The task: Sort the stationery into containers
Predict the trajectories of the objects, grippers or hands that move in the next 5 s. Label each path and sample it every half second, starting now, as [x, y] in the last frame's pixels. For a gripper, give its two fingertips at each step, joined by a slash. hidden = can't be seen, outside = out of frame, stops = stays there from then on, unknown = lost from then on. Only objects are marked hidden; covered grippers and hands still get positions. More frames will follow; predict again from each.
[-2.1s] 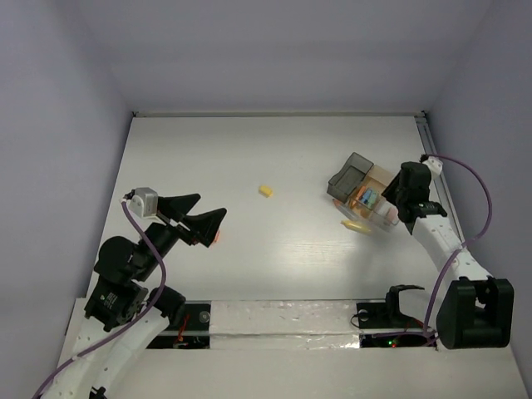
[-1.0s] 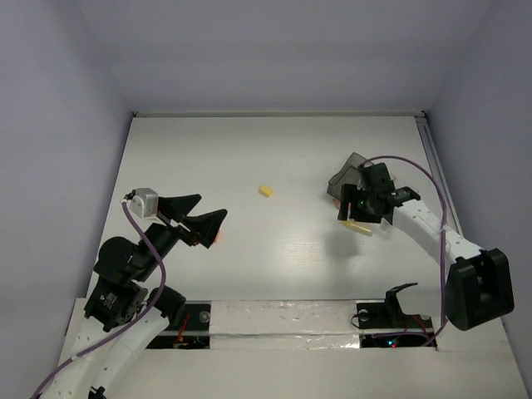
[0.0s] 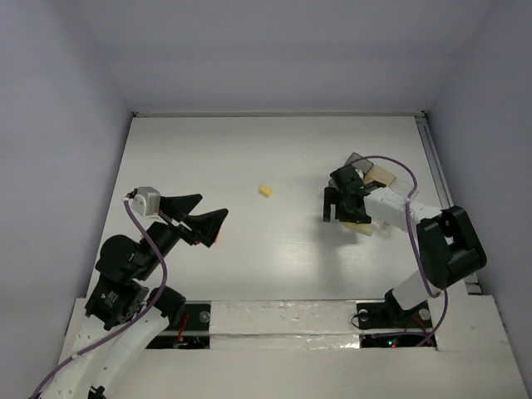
yellow highlighter: [357, 227] [354, 233] [352, 238] [352, 238] [352, 238] [352, 238] [352, 238] [352, 237] [351, 236] [333, 231] [297, 223]
grey highlighter with orange tip: hidden hidden hidden hidden [319, 212] [294, 200] [272, 187] stops
robot's left gripper: [202, 195]/[227, 208] [202, 195]/[227, 209] [202, 195]/[228, 209] [203, 195]/[228, 209] [203, 195]/[228, 209] [203, 195]/[229, 209] [204, 196]/[229, 211] [200, 202]/[223, 221] [200, 203]/[223, 224] [206, 200]/[229, 218] [225, 198]/[249, 210]
robot's right gripper: [330, 219]/[357, 221] [302, 223]/[328, 225] [308, 204]/[334, 209] [328, 204]/[354, 213] [332, 202]/[357, 212] [282, 192]/[307, 197] [306, 202]/[329, 209] [349, 232]/[372, 248] [347, 227]/[367, 242] [332, 226]/[337, 229] [277, 206]/[281, 204]

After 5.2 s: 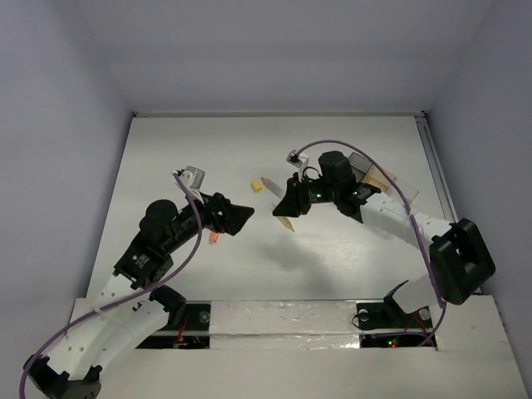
yellow highlighter: [283, 219] [276, 224] [269, 229] [268, 221] [267, 214] [266, 218] [265, 224] [259, 217] [253, 212] stops
robot's left gripper: [230, 200]/[253, 209] [248, 209]/[263, 210] [256, 214]/[263, 213] [254, 215]/[261, 212] [256, 215]/[261, 213] [254, 213]/[259, 211] [256, 213]/[257, 212] [243, 200]/[244, 200] [235, 203]/[237, 203] stops
robot's right gripper: [272, 213]/[275, 210] [263, 229]/[263, 224] [257, 227]/[259, 221] [261, 215]/[263, 209] [259, 215]/[261, 208] [257, 222]/[259, 216] [256, 225]/[258, 218] [265, 205]/[283, 184] [266, 197]/[276, 184] [261, 209]/[262, 198] [257, 214]/[256, 208]

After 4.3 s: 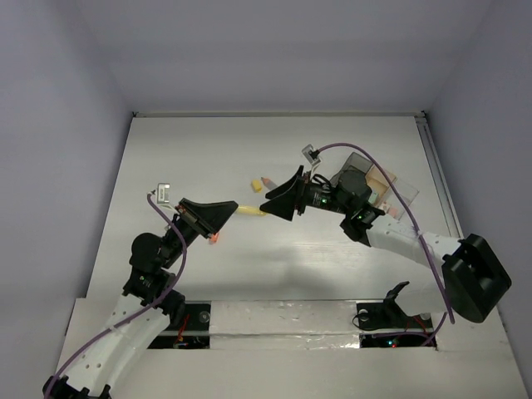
yellow highlighter: [250, 210] [251, 211] [252, 212] [255, 221] [257, 231] [260, 240] [261, 244] [259, 244] [258, 243] [256, 231] [226, 204]
robot's left gripper: [235, 201]/[236, 202] [235, 200]/[236, 201] [237, 202]/[238, 203] [239, 205]/[241, 206] [244, 222]/[251, 228] [246, 241]/[252, 247] [248, 242]/[252, 248] [250, 244]/[252, 247] [250, 245]/[252, 247] [247, 237]/[249, 239] [226, 211]/[229, 212]
robot's right gripper: [260, 207]/[264, 196] [259, 213]/[258, 203] [257, 213]/[256, 209] [253, 214]/[252, 212] [260, 229]/[259, 227] [266, 243]/[265, 241] [266, 244]/[265, 243] [261, 247]/[260, 246] [259, 244]/[258, 242] [259, 243]/[254, 230] [265, 201]/[265, 200]

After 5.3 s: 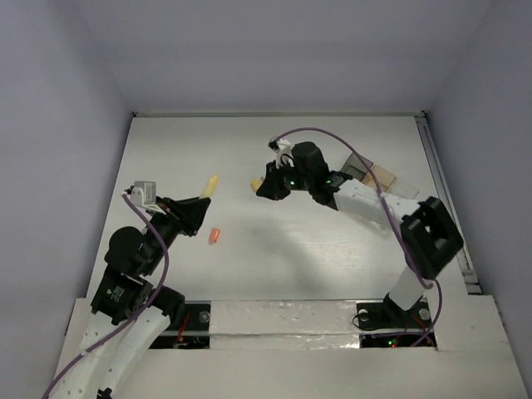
yellow highlighter: [209, 189] [204, 190] [202, 191] [204, 191] [212, 191] [230, 196] [240, 198] [244, 195] [248, 194] stops
yellow cap: [257, 185] [257, 185] [257, 187] [258, 188] [255, 165] [256, 177] [259, 182] [255, 178] stops
robot's left gripper: [205, 197]/[209, 198] [197, 198]/[201, 198] [199, 199]/[202, 199] [200, 199]/[203, 199] [209, 198]/[213, 198] [230, 202]/[233, 202] [236, 203]/[239, 203] [240, 202]/[243, 202] [243, 202]/[246, 202] stops
robot's right gripper: [255, 193]/[256, 193] [247, 185]/[258, 181] [252, 186]/[262, 182] [254, 184]/[259, 182] [253, 161]/[259, 160] [253, 171]/[258, 172] [256, 172]/[260, 175] [253, 170]/[257, 172] stops

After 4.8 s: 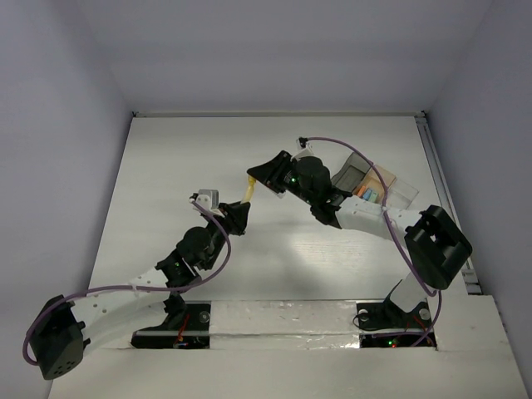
yellow highlighter: [249, 192] [248, 190] [248, 189] [248, 189] [248, 185] [247, 185] [245, 182] [248, 185] [274, 197] [336, 175] [349, 172]
yellow cap: [252, 179] [251, 178] [250, 178] [252, 178] [250, 174] [250, 174] [247, 172] [249, 175] [275, 182] [342, 163] [355, 161]
robot's left gripper: [244, 201]/[247, 201] [243, 199]/[247, 199] [244, 196]/[248, 197] [244, 195]/[248, 196] [244, 192]/[248, 192] [243, 190]/[247, 191] [241, 188]/[245, 188] [243, 191]/[247, 192] [214, 182]/[243, 184] [217, 203]/[246, 206] [218, 204]/[247, 207]
robot's right gripper: [249, 169]/[253, 172] [248, 171]/[251, 173] [247, 171]/[250, 173] [248, 172]/[251, 175] [248, 169]/[249, 172] [247, 168]/[249, 171] [244, 167]/[246, 170] [247, 171]/[249, 173] [274, 173]/[277, 176] [350, 151]/[353, 155] [356, 150]/[360, 154]

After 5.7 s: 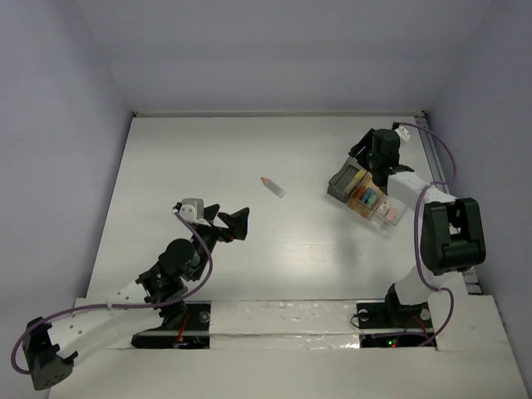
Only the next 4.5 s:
grey highlighter with orange tip: [274, 187] [274, 187] [274, 187] [275, 186] [274, 183] [264, 182] [248, 193] [242, 195] [237, 197] [233, 193]
robot's left gripper: [219, 204]/[248, 207] [228, 205]/[238, 206] [227, 205]/[238, 206] [227, 205]/[237, 206] [228, 206]/[240, 208] [232, 208]/[250, 210] [232, 202]/[249, 203] [240, 205]/[253, 207] [242, 206]/[245, 206] [237, 203]/[240, 203]
robot's right gripper: [355, 148]/[367, 158] [302, 146]/[307, 145] [269, 185]/[282, 178] [266, 186]/[276, 180] [268, 184]/[272, 183] [260, 170]/[264, 169] [243, 186]/[247, 185] [236, 188]/[239, 188] stops

